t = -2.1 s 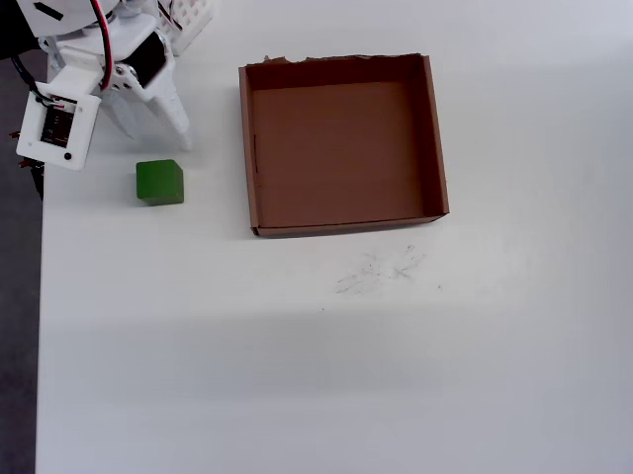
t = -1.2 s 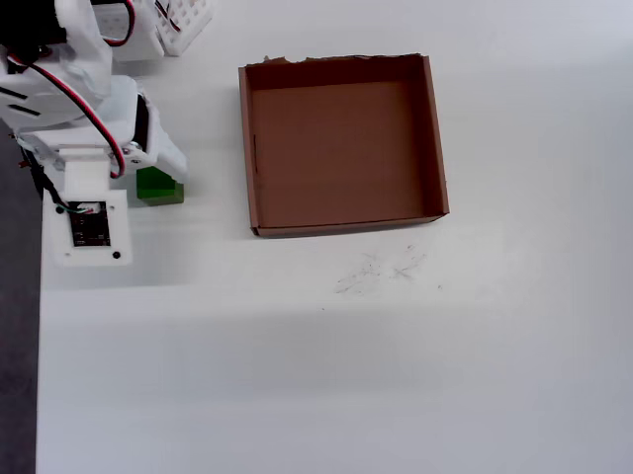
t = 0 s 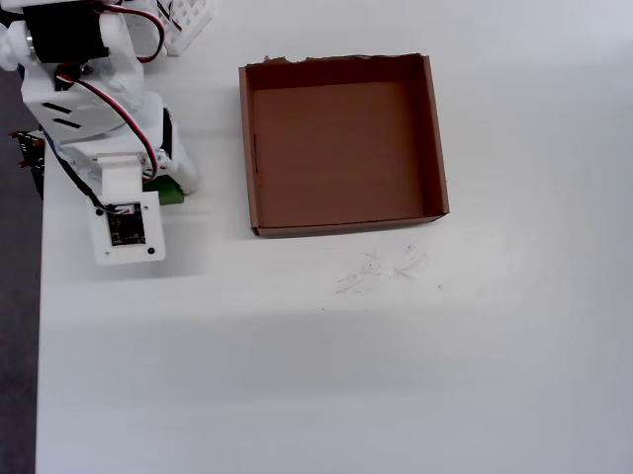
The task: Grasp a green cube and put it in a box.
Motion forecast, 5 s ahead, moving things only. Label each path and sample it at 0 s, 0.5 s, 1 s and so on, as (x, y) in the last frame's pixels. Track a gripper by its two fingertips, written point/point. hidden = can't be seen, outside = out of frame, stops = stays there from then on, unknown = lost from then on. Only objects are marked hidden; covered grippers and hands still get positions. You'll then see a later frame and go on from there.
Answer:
green cube: (159, 183) (180, 218) (202, 254) (206, 261) (206, 261) (206, 261) (207, 260) (209, 260) (209, 260) (201, 244) (253, 185)
gripper: (148, 211)/(168, 210) (148, 213)/(161, 212) (149, 207)/(160, 206) (166, 237)/(195, 234) (190, 300)/(221, 291) (200, 295)/(231, 280) (205, 295)/(233, 278) (206, 293)/(219, 285) (205, 292)/(215, 286) (195, 272)/(205, 267) (243, 225)/(254, 220)

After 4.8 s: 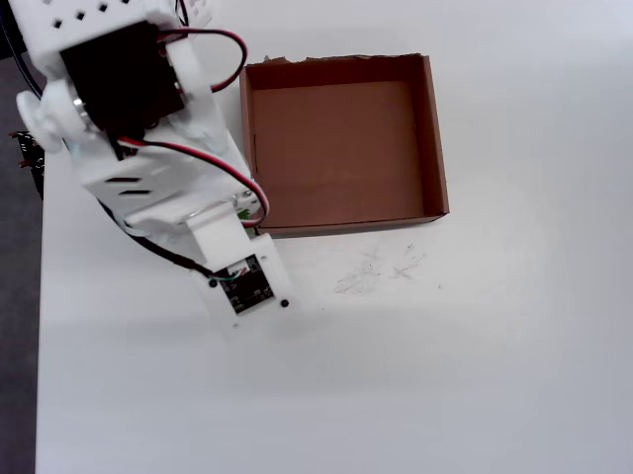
green cube: (226, 205) (306, 145) (308, 134) (305, 127) stops
gripper: (215, 248)/(225, 242) (293, 174)/(303, 169) (294, 148)/(305, 143) (293, 147)/(310, 139) (242, 184)/(254, 182) (174, 169)/(182, 168) (166, 152)/(173, 151) (154, 139)/(162, 139) (154, 138)/(165, 138) (154, 138)/(172, 138) (154, 138)/(172, 138)

